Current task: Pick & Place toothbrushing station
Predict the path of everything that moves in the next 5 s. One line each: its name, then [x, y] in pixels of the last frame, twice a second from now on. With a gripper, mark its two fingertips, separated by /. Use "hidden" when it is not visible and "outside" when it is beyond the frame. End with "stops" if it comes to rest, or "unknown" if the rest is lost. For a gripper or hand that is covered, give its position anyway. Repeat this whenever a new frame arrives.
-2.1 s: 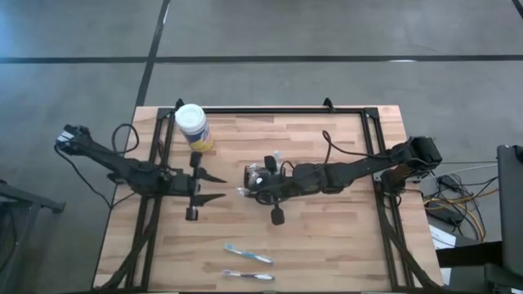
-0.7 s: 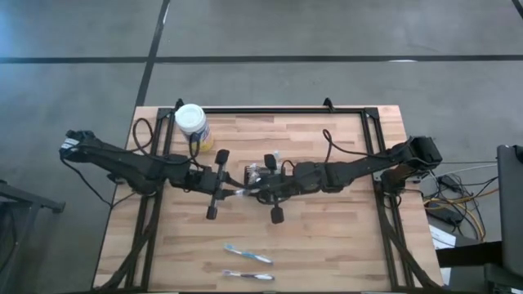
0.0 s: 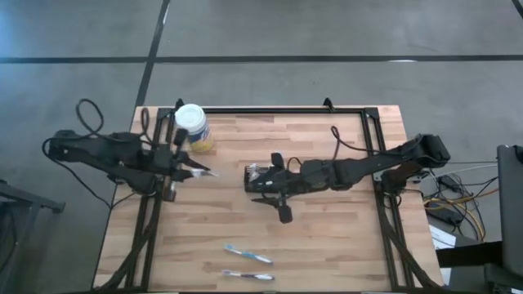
white and purple toothbrush: [204, 173] [192, 169] [187, 171] [196, 181] [199, 181] [194, 172] [214, 172] [241, 175] [249, 177] [254, 177] [253, 180]
robot's left gripper: [205, 167]/[205, 168] [191, 165]/[191, 166] [189, 169]/[189, 170] [196, 177]/[196, 178] [200, 179]/[200, 181] [189, 167]/[189, 169] [222, 173]/[222, 175] [241, 170]/[241, 171] [250, 171]/[250, 173] [254, 172]/[255, 173] [254, 172]/[254, 179]
robot's right gripper: [252, 200]/[251, 184] [279, 188]/[279, 184] [317, 176]/[317, 175] [330, 172]/[330, 172] stops

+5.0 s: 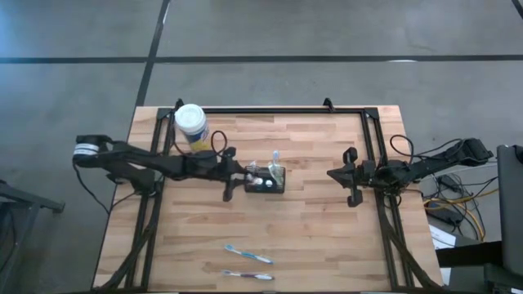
robot's left gripper: [254, 172]/[254, 179] [246, 160]/[245, 176] [237, 161]/[235, 177] [206, 171]/[206, 172] [201, 173]/[201, 174] [206, 177]/[206, 177] stops
robot's right gripper: [327, 172]/[327, 172] [327, 173]/[327, 172] [327, 173]/[327, 173] [326, 173]/[326, 173] [323, 175]/[323, 175] [317, 177]/[317, 177] [279, 207]/[279, 207] [248, 239]/[248, 238] [244, 263]/[246, 253] [253, 262]/[255, 249] [255, 261]/[257, 252]

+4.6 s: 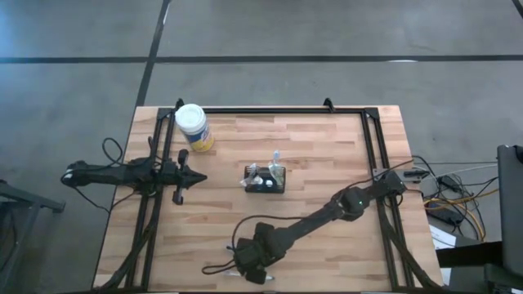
blue and white toothbrush: [249, 255] [247, 253] [245, 250] [247, 226] [266, 189] [297, 174] [323, 172] [344, 171] [345, 176] [341, 173] [319, 158]
robot's right gripper: [253, 261]/[255, 249] [256, 259]/[257, 252] [256, 250]/[256, 249] [252, 231]/[252, 230] [275, 194]/[276, 193] [307, 182]/[307, 181] [331, 176]/[331, 175] [338, 177]/[338, 176] [338, 183]/[338, 182] [341, 178]/[341, 177] [331, 163]/[331, 162]

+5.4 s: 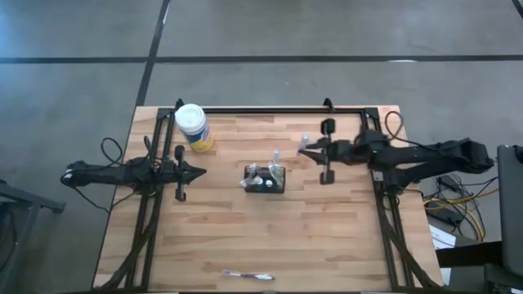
blue and white toothbrush: [302, 146] [289, 153] [279, 162] [277, 164] [277, 165] [275, 166] [271, 165] stops
robot's right gripper: [300, 151]/[301, 150] [285, 159]/[285, 158] [277, 166]/[277, 166] [276, 166]/[276, 165] [279, 166]/[279, 166] [278, 169]/[278, 166] [276, 171]/[278, 162] [279, 166]/[281, 156] [269, 158]/[272, 145] [253, 165]/[256, 150] [258, 161]/[262, 149]

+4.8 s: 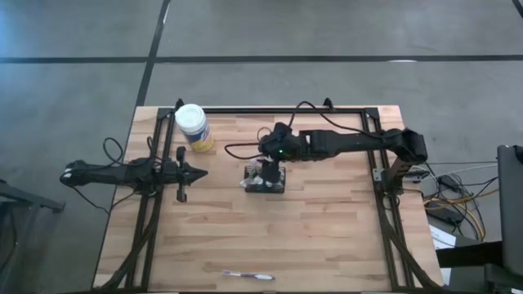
robot's left gripper: [207, 173]/[207, 174] [207, 173]/[207, 174] [207, 173]/[207, 174] [207, 173]/[207, 174] [207, 173]/[207, 174] [207, 173]/[207, 174] [207, 173]/[207, 174] [207, 173]/[207, 174] [208, 174]/[208, 174] [208, 181]/[208, 181] [211, 198]/[211, 198]
robot's right gripper: [257, 160]/[262, 146] [258, 160]/[261, 152] [259, 157]/[260, 156] [267, 154]/[268, 153] [279, 157]/[280, 157] [273, 161]/[274, 160] [274, 166]/[276, 160] [281, 162]/[284, 150] [312, 166]/[312, 159] [326, 167]/[326, 167] [324, 172]/[324, 171]

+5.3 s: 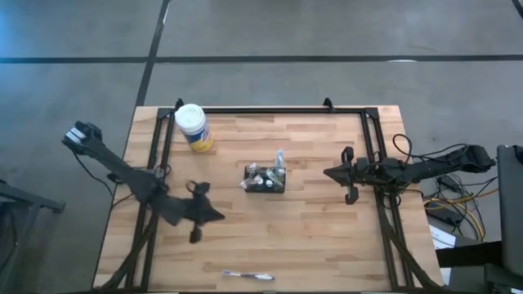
maroon and white toothbrush: [249, 275] [249, 275] [249, 275] [249, 275] [250, 272] [251, 249] [250, 225] [244, 216] [247, 210] stops
robot's left gripper: [223, 216]/[223, 216] [234, 255]/[231, 266] [231, 265]/[226, 283] [234, 265]/[230, 282] [235, 259]/[233, 265] [232, 247]/[231, 249] [228, 219]/[228, 221] [223, 208]/[222, 210] [224, 204]/[224, 205] [227, 206]/[226, 207] [227, 206]/[226, 209]
robot's right gripper: [324, 172]/[324, 171] [324, 176]/[324, 176] [324, 177]/[324, 177] [324, 177]/[324, 177] [324, 177]/[324, 177] [324, 176]/[324, 175] [301, 199]/[299, 192] [271, 218]/[267, 199] [259, 221]/[256, 203] [258, 215]/[257, 207] [259, 212]/[259, 211]

